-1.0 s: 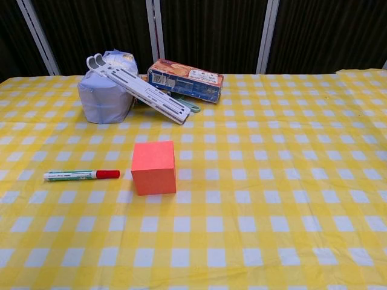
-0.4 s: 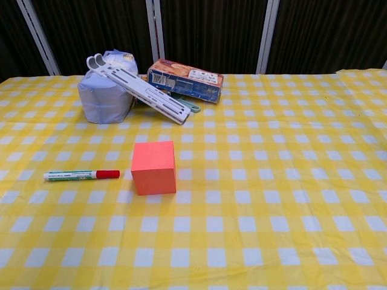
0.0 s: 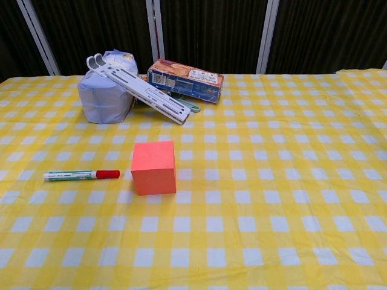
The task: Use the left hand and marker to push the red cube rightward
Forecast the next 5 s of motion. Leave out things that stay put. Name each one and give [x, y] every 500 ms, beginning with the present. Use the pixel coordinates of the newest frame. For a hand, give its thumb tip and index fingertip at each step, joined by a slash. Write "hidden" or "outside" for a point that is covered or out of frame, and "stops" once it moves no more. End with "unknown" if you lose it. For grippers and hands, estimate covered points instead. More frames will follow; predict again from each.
marker with red cap: [82, 175] [82, 175] [82, 175] [82, 175] [91, 173] [118, 170] [142, 166] [145, 167] [165, 169] [184, 171] [191, 169]
red cube: [154, 167] [154, 167] [154, 167] [154, 167] [154, 167] [172, 168] [201, 169] [208, 171] [221, 173] [242, 176] [248, 177]
left robot hand: outside [53, 169]/[60, 152] [73, 178]/[77, 164] [74, 181]/[76, 170] [84, 179]/[85, 169] [110, 177]/[111, 167] [133, 172]/[134, 163] [136, 172]/[137, 163] [154, 174]/[156, 164] [173, 176]/[175, 166] [179, 174]/[181, 164]

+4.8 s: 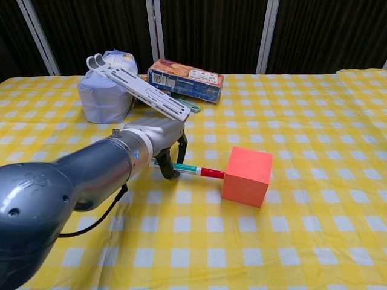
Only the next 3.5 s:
marker with red cap: [189, 169] [194, 169] [218, 172] [240, 178] [206, 162] [141, 141] [89, 146] [91, 159]
red cube: [247, 176] [249, 177] [275, 181] [300, 186] [305, 187] stops
left robot hand: [177, 174]/[179, 164] [181, 173]/[184, 163] [204, 177]/[207, 167] [225, 182]/[228, 172] [193, 167]/[196, 156] [132, 146]/[134, 136] [79, 149]/[83, 140] [59, 149]/[71, 122]

